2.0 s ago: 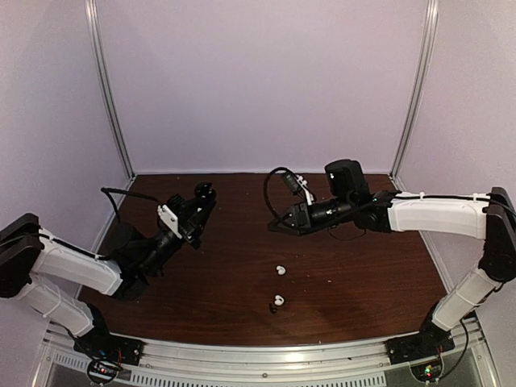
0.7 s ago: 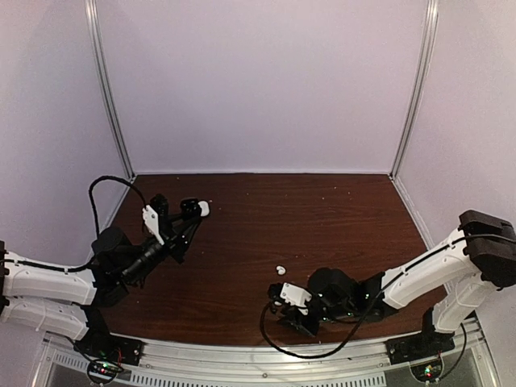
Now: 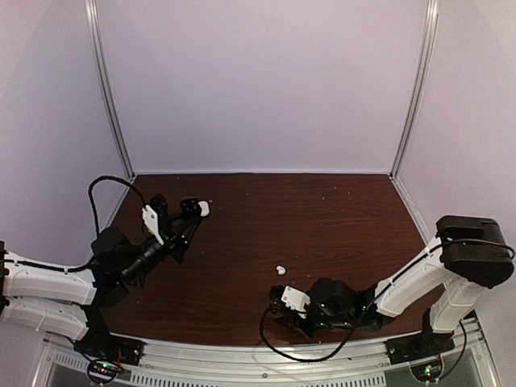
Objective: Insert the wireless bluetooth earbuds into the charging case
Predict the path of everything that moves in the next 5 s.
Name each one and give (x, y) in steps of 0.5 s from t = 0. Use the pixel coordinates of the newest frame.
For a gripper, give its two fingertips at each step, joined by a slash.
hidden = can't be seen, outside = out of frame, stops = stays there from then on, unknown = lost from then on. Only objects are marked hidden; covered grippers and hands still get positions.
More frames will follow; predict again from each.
black charging case: (189, 206) (192, 208) (193, 210) (193, 210) (195, 211) (198, 214) (198, 213) (198, 214) (198, 214) (208, 229) (220, 246)
black earbud: (272, 308) (272, 308) (273, 307) (274, 306) (275, 304) (276, 304) (276, 304) (274, 304) (274, 304) (263, 278) (241, 257)
left gripper: (190, 210)/(202, 215) (193, 213)/(204, 218) (194, 214)/(205, 219) (194, 214)/(205, 219) (197, 216)/(207, 222) (201, 219)/(210, 226) (200, 218)/(209, 225) (200, 218)/(209, 226) (200, 219)/(209, 226) (210, 233)/(216, 241) (221, 249)/(224, 257)
right gripper: (277, 311)/(274, 320) (272, 306)/(269, 314) (270, 302)/(266, 309) (272, 300)/(267, 305) (273, 296)/(269, 301) (277, 295)/(274, 300) (278, 303)/(274, 309) (273, 300)/(268, 305) (274, 301)/(271, 305) (265, 276)/(264, 281) (245, 255)/(244, 260)

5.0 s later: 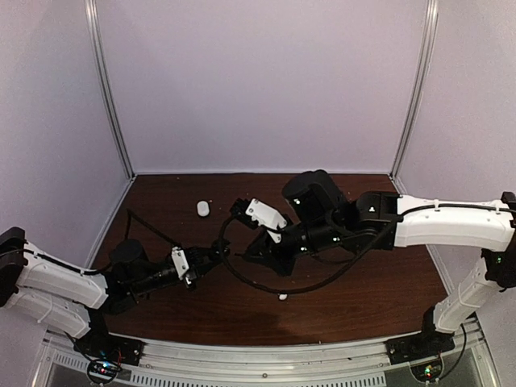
black charging case: (221, 248) (227, 253) (230, 257) (231, 258) (233, 260) (235, 260) (235, 261) (234, 256) (233, 254) (234, 257) (236, 262)
black earbud: (239, 255) (238, 262) (235, 264) (235, 263) (235, 264) (235, 263) (235, 263) hidden hidden (236, 263) (237, 266)
left gripper: (222, 251)/(225, 259) (227, 256)/(230, 264) (230, 259)/(233, 267) (231, 259)/(234, 268) (233, 262)/(236, 270) (235, 261)/(238, 270) (235, 262)/(239, 271) (233, 258)/(237, 267) (232, 256)/(236, 265) (234, 259)/(238, 268) (238, 264)/(241, 275)
right gripper: (243, 253)/(242, 258) (240, 260)/(240, 265) (238, 261)/(238, 266) (237, 260)/(237, 266) (238, 261)/(238, 267) (236, 260)/(237, 266) (236, 260)/(237, 266) (234, 256)/(235, 263) (230, 251)/(232, 259) (246, 234)/(239, 251) (279, 208)/(265, 244)

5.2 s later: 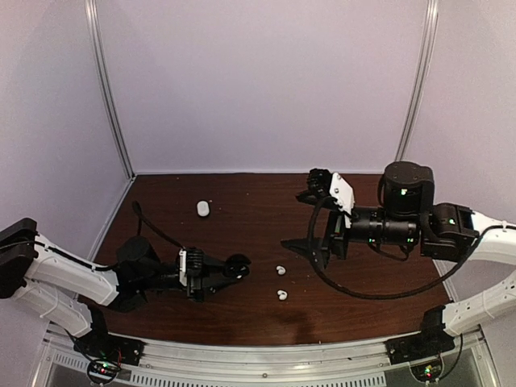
black charging case: (237, 265) (240, 257) (243, 252) (246, 253) (246, 254) (246, 252) (245, 252) (245, 252) (245, 252) (241, 249) (231, 240)
black earbud: (238, 269) (239, 262) hidden hidden hidden hidden hidden hidden hidden hidden (232, 242)
left gripper: (239, 268)/(243, 279) (242, 259)/(246, 272) (244, 256)/(247, 269) (247, 256)/(250, 269) (248, 257)/(250, 270) (248, 256)/(250, 269) (248, 256)/(250, 269) (247, 256)/(250, 268) (247, 256)/(250, 268) (244, 253)/(247, 265) (236, 245)/(239, 256)
right gripper: (296, 197)/(281, 243) (261, 211)/(253, 261) (244, 218)/(244, 269) (242, 211)/(242, 265) (236, 212)/(237, 264) (239, 206)/(237, 260) (242, 213)/(235, 258) (244, 220)/(232, 257) (241, 218)/(231, 255) (245, 214)/(235, 251) (257, 206)/(250, 245)

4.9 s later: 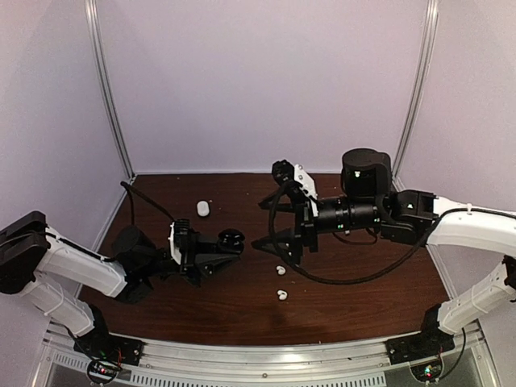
black charging case: (231, 240) (231, 238) (229, 239) (222, 231) (194, 217) (180, 224) (180, 237) (183, 240) stops
left gripper: (236, 245)/(239, 256) (235, 243)/(239, 254) (235, 240)/(239, 251) (226, 231)/(231, 242) (194, 216)/(201, 225) (179, 222)/(185, 231) (180, 233)/(185, 244) (184, 226)/(188, 238) (189, 209)/(192, 223) (201, 199)/(203, 214) (210, 200)/(211, 216)
right gripper: (259, 205)/(251, 244) (240, 218)/(240, 255) (233, 226)/(237, 267) (243, 226)/(245, 267) (256, 216)/(251, 253) (263, 212)/(255, 247) (265, 214)/(256, 248) (273, 213)/(263, 244) (287, 211)/(274, 237) (295, 209)/(281, 233) (297, 206)/(283, 230)

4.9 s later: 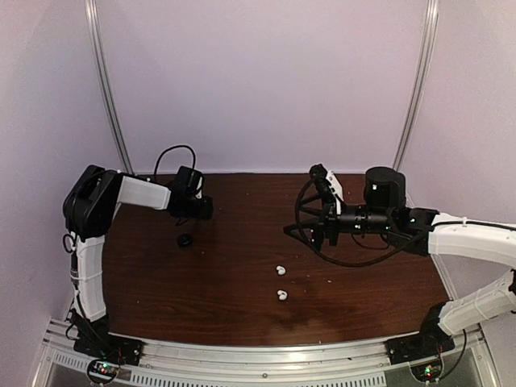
white charging case: hidden hidden hidden hidden (223, 219) (246, 221) (266, 228) (272, 227) (273, 226) (276, 224) (284, 228)
left gripper: (210, 200)/(210, 216) (211, 201)/(211, 217) (209, 196)/(210, 212) (214, 205)/(219, 219) (219, 214)/(228, 225) (240, 216)/(251, 232) (261, 223)/(268, 239) (267, 223)/(274, 239) (264, 223)/(270, 242) (256, 220)/(266, 245) (271, 214)/(280, 238)
right gripper: (297, 206)/(283, 230) (298, 206)/(285, 231) (301, 208)/(286, 231) (304, 208)/(290, 229) (307, 208)/(294, 226) (293, 212)/(288, 223) (279, 221)/(274, 230) (274, 224)/(270, 233) (275, 225)/(272, 233) (280, 225)/(277, 232) (290, 226)/(284, 236)

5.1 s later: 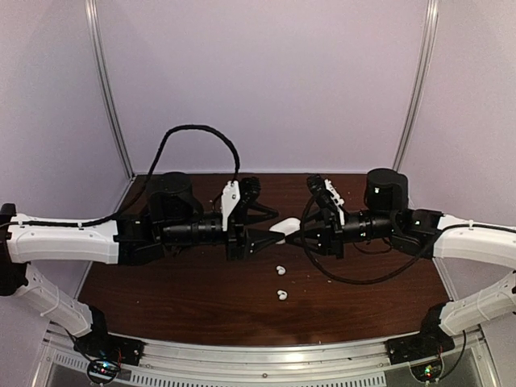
white charging case: (285, 230) (289, 230) (304, 224) (318, 219) (334, 211) stops
white earbud: (282, 295) (282, 295) (282, 295) (282, 295) (282, 295) (282, 295) (282, 295) (282, 296) (277, 296) (263, 294) (261, 290)
left gripper: (278, 214)/(285, 235) (277, 215)/(284, 232) (274, 234)/(279, 251) (271, 252)/(275, 271) (281, 265)/(283, 280) (289, 277)/(288, 289) (292, 283)/(289, 294) (290, 287)/(287, 298) (281, 292)/(278, 301) (265, 289)/(264, 298) (263, 286)/(262, 295)
right gripper: (293, 227)/(285, 239) (296, 227)/(289, 239) (310, 224)/(303, 235) (325, 222)/(318, 230) (338, 215)/(332, 221) stops

